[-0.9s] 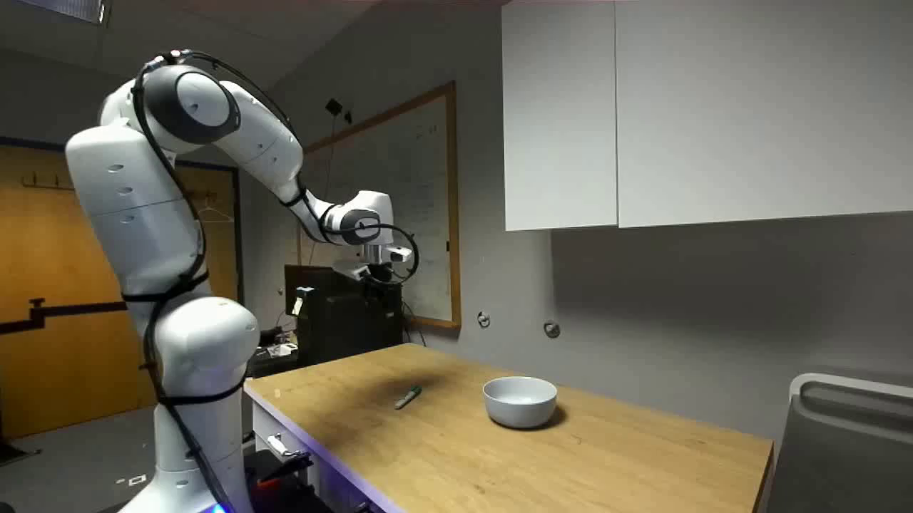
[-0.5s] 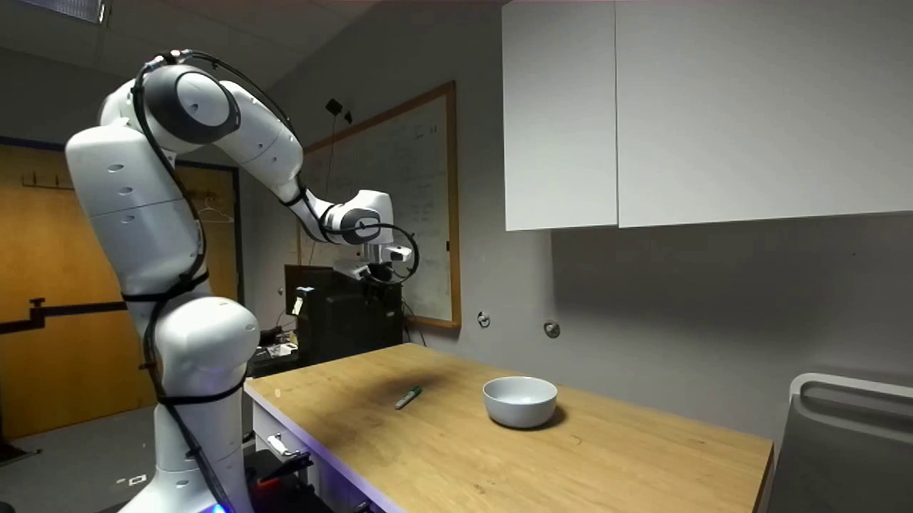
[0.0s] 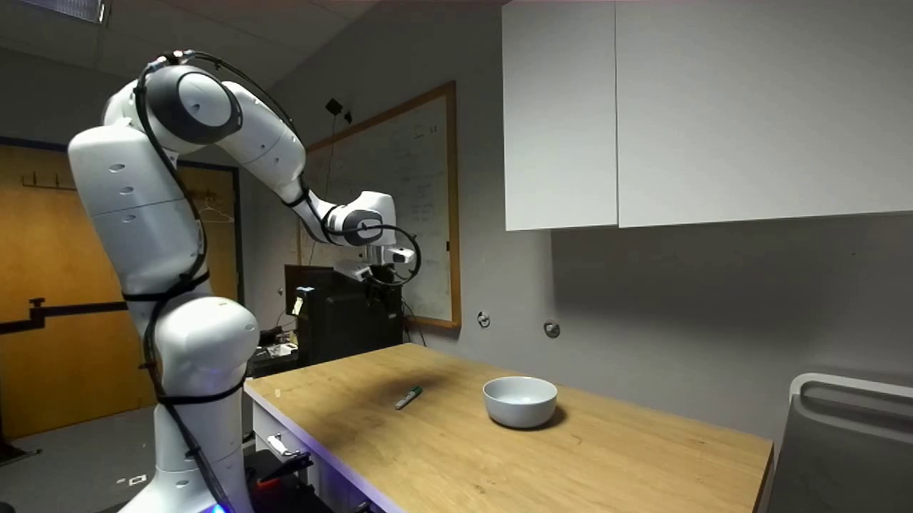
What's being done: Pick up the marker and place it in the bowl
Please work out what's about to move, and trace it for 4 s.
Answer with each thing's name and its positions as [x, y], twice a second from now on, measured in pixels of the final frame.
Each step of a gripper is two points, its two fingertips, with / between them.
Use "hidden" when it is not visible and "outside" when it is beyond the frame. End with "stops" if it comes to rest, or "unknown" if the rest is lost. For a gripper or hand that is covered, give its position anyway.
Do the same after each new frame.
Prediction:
green marker: [408, 398] [408, 398] [408, 398] [408, 398] [413, 396] [430, 382] [463, 338] [504, 325] [516, 355]
gripper: [391, 324]/[375, 315] [410, 345]/[393, 334] [409, 382]/[389, 370] [410, 412]/[391, 402] [409, 407]/[403, 404] [415, 396]/[409, 393] [445, 354]/[440, 351] [486, 341]/[482, 337] [498, 369]/[495, 365]

